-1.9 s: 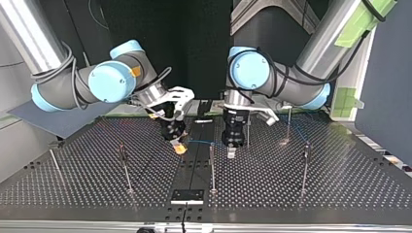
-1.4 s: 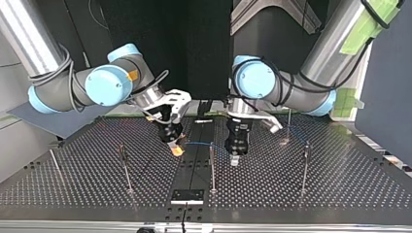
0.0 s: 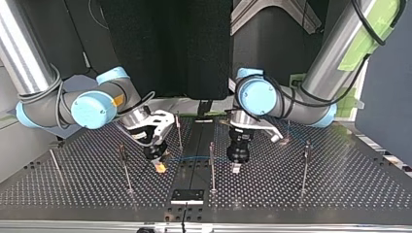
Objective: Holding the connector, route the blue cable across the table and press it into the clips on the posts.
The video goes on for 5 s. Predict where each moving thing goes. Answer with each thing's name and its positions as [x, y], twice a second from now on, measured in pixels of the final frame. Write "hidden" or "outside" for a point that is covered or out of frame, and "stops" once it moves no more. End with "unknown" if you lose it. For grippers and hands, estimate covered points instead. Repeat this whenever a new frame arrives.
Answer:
blue cable with connector: [241, 136] [238, 136] [235, 135] [232, 135] stops
robot's left gripper: [235, 171] [237, 161] [225, 139] [215, 130] [194, 127] [189, 138] [187, 151] [188, 153] [183, 161] [186, 164] [190, 163]
robot's right gripper: [165, 162] [160, 167] [159, 166] [154, 167] stops

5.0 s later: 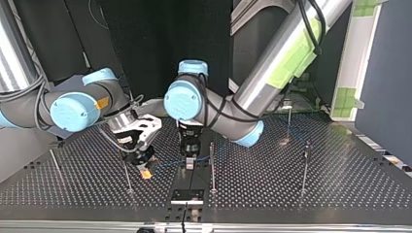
blue cable with connector: [230, 135] [231, 135] [234, 131] [234, 130] [233, 128] [233, 126] [232, 126] [231, 126] [231, 127] stops
robot's left gripper: [190, 163] [189, 159] [192, 145] [196, 137] [196, 126] [198, 114] [199, 103] [197, 110] [193, 116] [193, 123] [192, 132]
robot's right gripper: [151, 168] [154, 166] [162, 148] [161, 133] [162, 119] [162, 111] [161, 110] [160, 108] [155, 112] [153, 114] [148, 120]

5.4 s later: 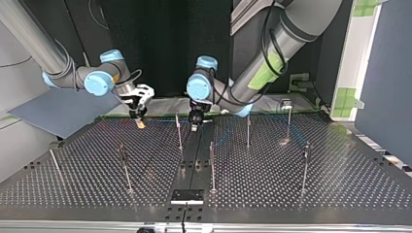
blue cable with connector: [229, 129] [227, 129] [226, 129] [225, 129] [224, 129] [223, 129] [223, 129] [223, 130] [223, 130] [221, 129] [218, 129]
robot's left gripper: [194, 128] [187, 119] [179, 106] [167, 100] [167, 110] [160, 116] [163, 118] [160, 121] [158, 123] [158, 119] [148, 122]
robot's right gripper: [144, 121] [138, 122] [138, 122] [137, 122] [133, 123] [132, 123] [133, 123] [133, 123] [132, 123] [127, 130] [119, 137]

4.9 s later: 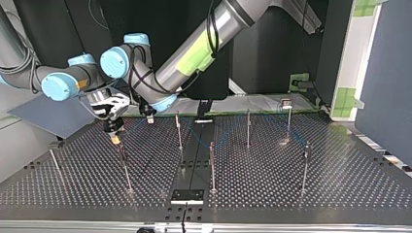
blue cable with connector: [218, 129] [215, 129] [212, 129] [210, 130] [208, 132] [207, 133] stops
robot's left gripper: [150, 122] [145, 117] [141, 119] [143, 129] [143, 137] [147, 151] [151, 160] [149, 158] [153, 150] [151, 137] [135, 130]
robot's right gripper: [121, 136] [114, 141] [108, 147] [101, 150] [97, 151] stops

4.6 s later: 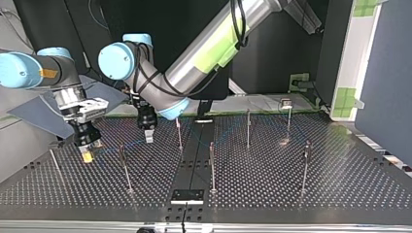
robot's left gripper: [149, 137] [134, 128] [147, 133] [148, 133] [169, 124] [194, 112] [202, 102] [208, 92] [215, 82] [223, 76] [225, 70]

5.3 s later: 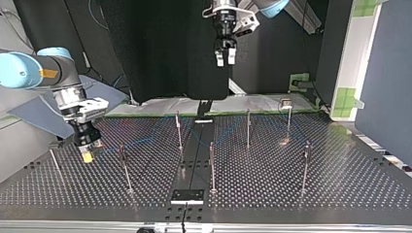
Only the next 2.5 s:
robot's left gripper: [225, 64] [227, 49] stops

